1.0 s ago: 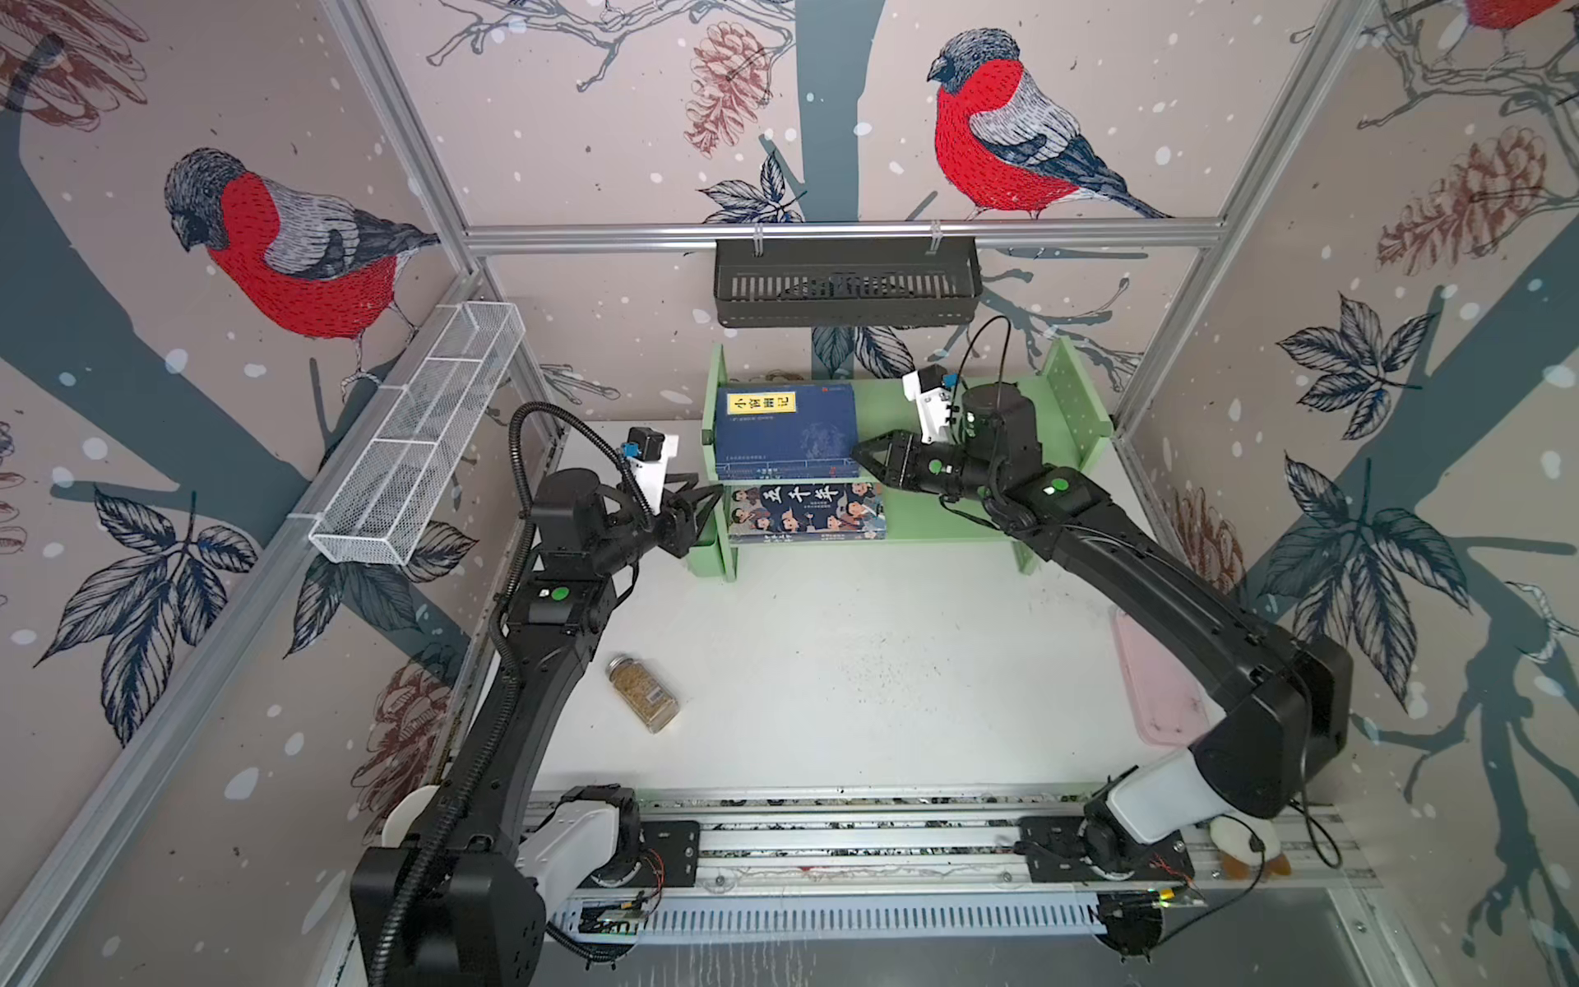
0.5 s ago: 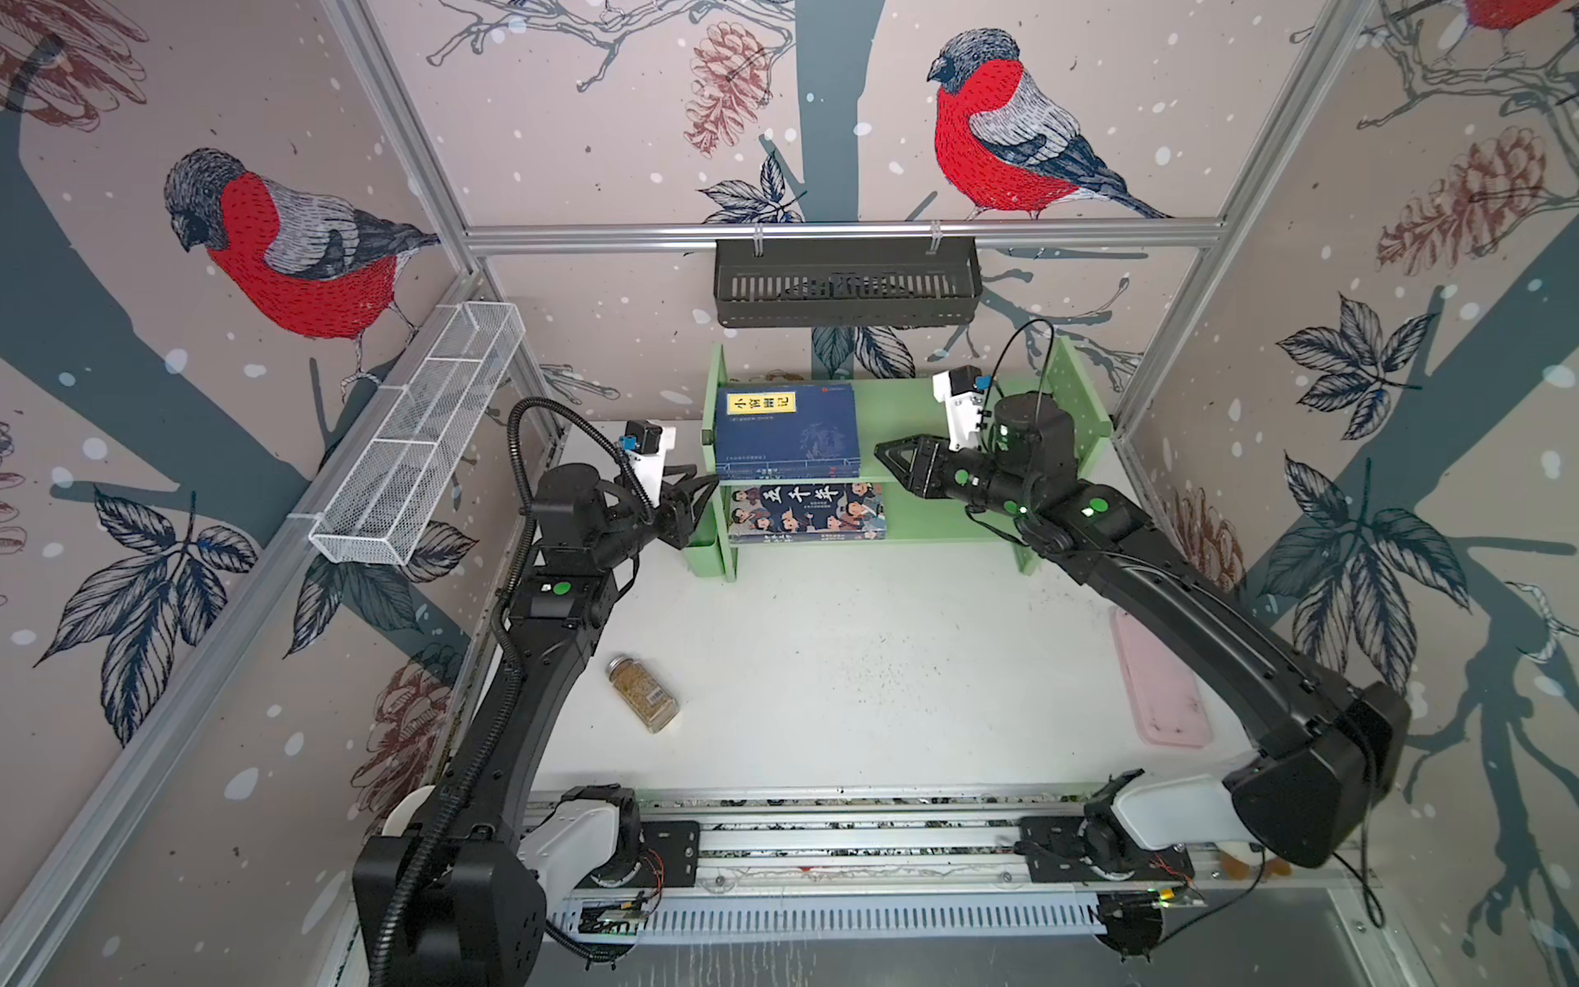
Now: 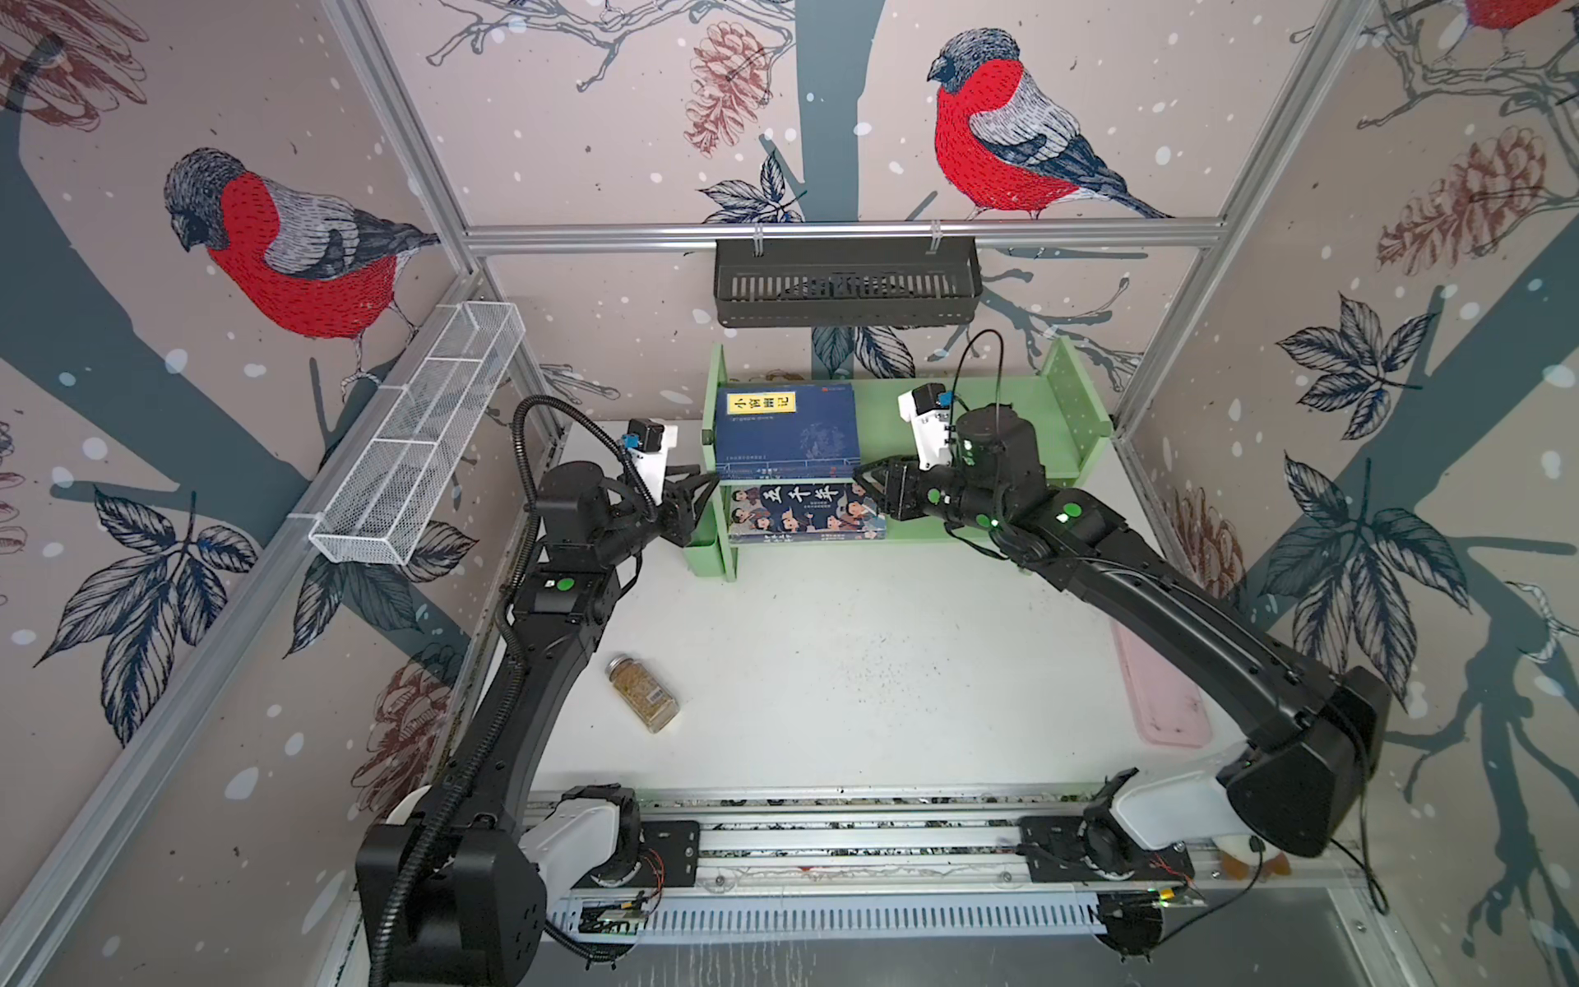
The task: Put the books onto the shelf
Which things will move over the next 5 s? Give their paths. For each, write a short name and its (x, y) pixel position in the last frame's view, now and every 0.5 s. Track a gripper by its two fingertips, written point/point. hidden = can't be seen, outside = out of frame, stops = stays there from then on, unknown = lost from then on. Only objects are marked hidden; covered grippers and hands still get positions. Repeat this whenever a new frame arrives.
robot's left gripper: (701, 468)/(718, 476) (700, 466)/(716, 473) (700, 465)/(718, 473) (704, 469)/(720, 477) (703, 467)/(718, 474) (703, 467)/(717, 474) (703, 465)/(717, 471) (701, 463)/(714, 469) (689, 464)/(718, 478) (644, 521)/(706, 536) (603, 573)/(665, 571)
robot's right gripper: (855, 472)/(872, 471) (850, 467)/(869, 464) (851, 470)/(872, 467) (850, 476)/(871, 472) (848, 471)/(869, 467) (847, 469)/(868, 465) (846, 468)/(867, 464) (845, 465)/(866, 461) (852, 471)/(885, 464) (891, 530)/(948, 511) (965, 558)/(1029, 555)

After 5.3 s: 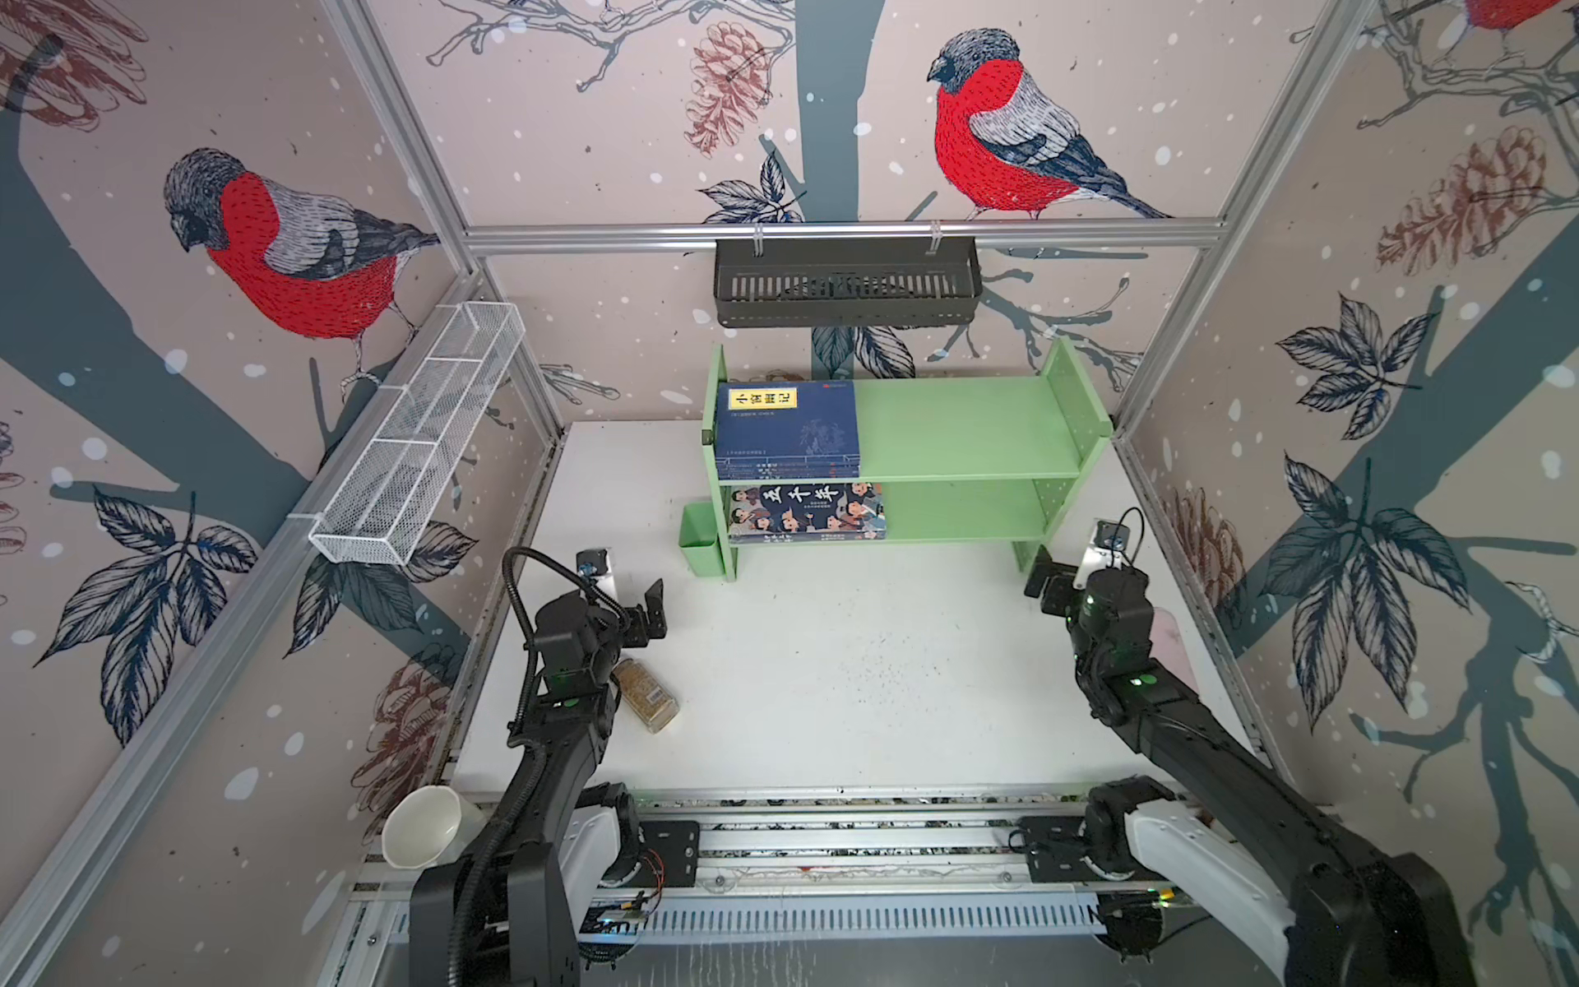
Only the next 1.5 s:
robot's right gripper: (1043, 550)/(1111, 563) (1071, 573)/(1135, 595) (1070, 568)/(1133, 588) (1057, 539)/(1119, 554)

